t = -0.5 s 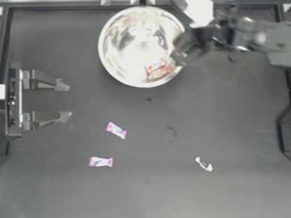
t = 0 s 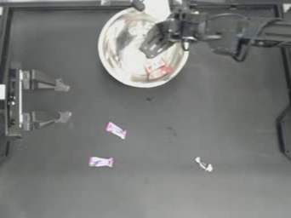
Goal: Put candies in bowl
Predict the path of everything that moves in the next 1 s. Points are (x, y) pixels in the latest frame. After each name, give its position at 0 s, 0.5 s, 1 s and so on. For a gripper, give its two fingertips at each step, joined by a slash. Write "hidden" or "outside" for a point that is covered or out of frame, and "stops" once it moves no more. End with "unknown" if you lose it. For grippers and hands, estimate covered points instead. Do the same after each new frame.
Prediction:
right gripper: (142, 49)/(147, 55) (137, 47)/(144, 58) (145, 53)/(160, 70)

